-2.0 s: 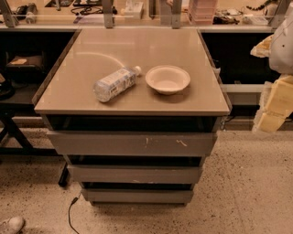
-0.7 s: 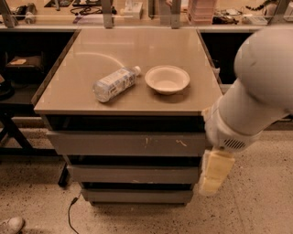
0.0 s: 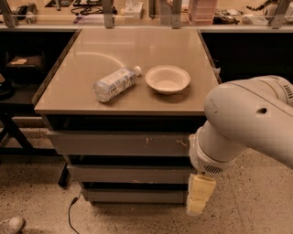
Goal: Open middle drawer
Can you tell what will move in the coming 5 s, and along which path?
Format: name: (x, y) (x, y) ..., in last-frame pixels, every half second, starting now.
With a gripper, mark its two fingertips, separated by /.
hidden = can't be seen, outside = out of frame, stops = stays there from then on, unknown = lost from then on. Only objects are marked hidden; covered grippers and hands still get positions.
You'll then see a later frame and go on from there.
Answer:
robot gripper: (190, 136)/(193, 213) (175, 164)/(174, 232) (162, 178)/(161, 232) (156, 180)/(154, 232) (153, 176)/(147, 232) (153, 169)/(146, 221) (154, 165)/(146, 214) (157, 163)/(149, 209) (159, 162)/(150, 207) (156, 165)/(149, 209) (156, 169)/(151, 215)

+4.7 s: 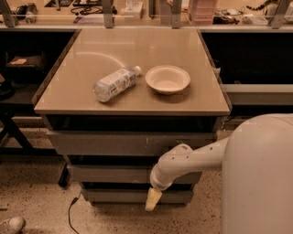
grey drawer: (136, 149) (136, 153) (135, 157) (135, 162) (135, 164) (135, 164) (135, 164) (135, 168) (135, 171) (134, 176) (134, 182)
robot gripper: (156, 165)/(149, 210) (157, 171)/(152, 217) (159, 176)/(157, 225) (163, 182)/(162, 232) (162, 184)/(162, 232) (159, 184)/(158, 232) (155, 184)/(155, 231) (158, 189)/(160, 232) (163, 192)/(167, 232) (165, 197)/(171, 232) (173, 206)/(184, 232)

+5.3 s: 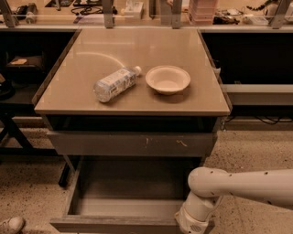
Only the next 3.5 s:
grey drawer: (134, 189) (134, 190) (134, 190) (133, 196) (132, 201) stops
robot gripper: (176, 215)/(190, 232) (175, 216)/(189, 232) (174, 216)/(188, 232) (180, 224)/(198, 232) (185, 229)/(206, 232) (184, 225)/(204, 232) (193, 214)/(217, 232) (244, 220)/(274, 232)

